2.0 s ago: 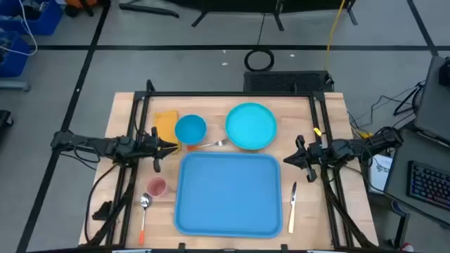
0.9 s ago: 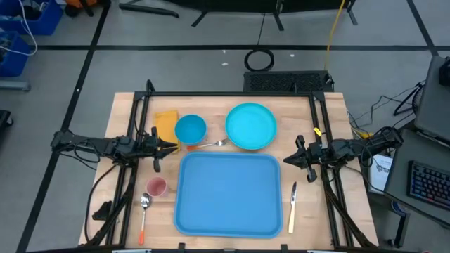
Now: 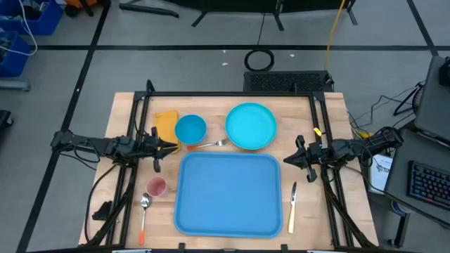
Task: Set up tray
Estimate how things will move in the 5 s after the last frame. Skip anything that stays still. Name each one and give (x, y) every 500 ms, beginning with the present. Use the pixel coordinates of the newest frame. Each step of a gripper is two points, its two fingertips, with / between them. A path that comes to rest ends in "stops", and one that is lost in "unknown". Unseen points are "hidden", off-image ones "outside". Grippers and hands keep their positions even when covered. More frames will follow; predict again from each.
robot's right gripper: (282, 163)/(282, 163) (282, 163)/(282, 163) (288, 157)/(288, 157) (280, 156)/(280, 156) (246, 175)/(246, 175) (253, 159)/(253, 156) (261, 153)/(261, 145) (261, 150)/(261, 142) stops

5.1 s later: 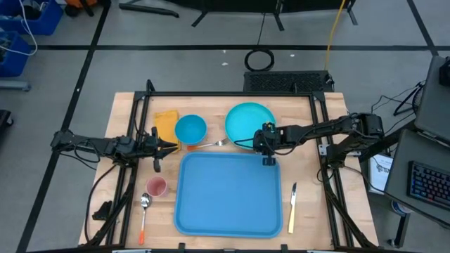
turquoise plate: (250, 126) (251, 125) (262, 120) (261, 122) (243, 132) (233, 153) (231, 167) (231, 183) (230, 188) (230, 193) (231, 196)
robot's right gripper: (260, 147)/(260, 143) (260, 147)/(260, 145) (261, 142)/(261, 141) (261, 145)/(261, 145) (249, 157)/(249, 157) (243, 178)/(243, 178) (242, 192)/(242, 192) (244, 207)/(244, 207) (246, 214)/(246, 214) (248, 218)/(248, 218) (248, 220)/(248, 220)

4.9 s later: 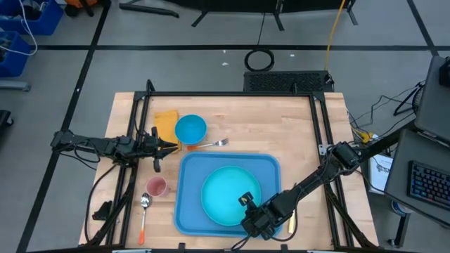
robot's right gripper: (248, 220)/(248, 220) (248, 221)/(248, 221) (248, 222)/(248, 221) (247, 222)/(246, 220) (247, 222)/(245, 220) (245, 218)/(244, 215) (235, 198)/(234, 195) (223, 175)/(222, 172) (217, 158)/(216, 156) (211, 149)/(210, 146) (201, 148)/(199, 145)

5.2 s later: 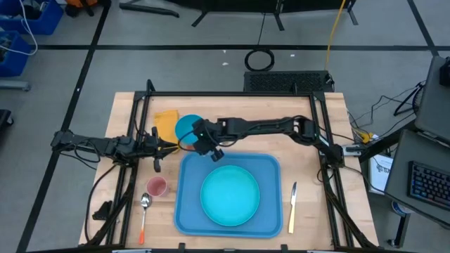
blue bowl: (191, 129) (191, 129) (191, 129) (192, 130) (193, 129) (196, 126) (199, 126) (203, 136) (207, 145) (212, 159) (217, 173)
robot's right gripper: (199, 144)/(198, 142) (202, 139)/(201, 137) (202, 139)/(201, 137) (202, 140)/(201, 137) (203, 142)/(202, 140) (202, 138)/(202, 138) (204, 137)/(204, 137) (212, 142)/(212, 142) (217, 162)/(217, 162) (221, 180)/(221, 180) (226, 195)/(226, 195)

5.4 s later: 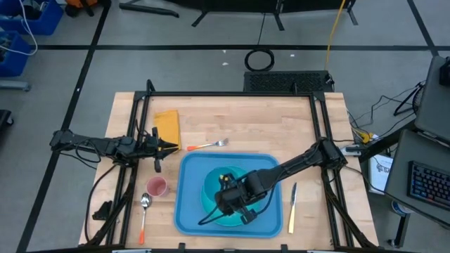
blue bowl: (221, 184) (225, 189) (227, 193) (228, 194) stops
robot's right gripper: (231, 203)/(231, 203) (233, 208)/(233, 208) (235, 211)/(235, 211) (235, 213)/(235, 213) (238, 214)/(238, 214) (238, 214)/(238, 214) (238, 215)/(238, 214) (238, 216)/(237, 214) (238, 218)/(235, 212) (235, 215)/(232, 208) (217, 198)/(215, 191)

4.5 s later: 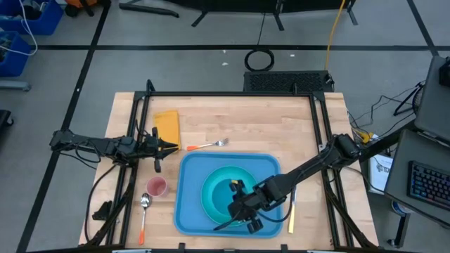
robot's right gripper: (235, 215)/(232, 208) (217, 198)/(215, 191) (206, 195)/(204, 188) (196, 189)/(194, 182) (194, 187)/(191, 180) (194, 183)/(191, 175) (186, 182)/(183, 175) (179, 187)/(175, 181) (177, 189)/(174, 184) (219, 209)/(219, 207) (256, 205)/(257, 197)

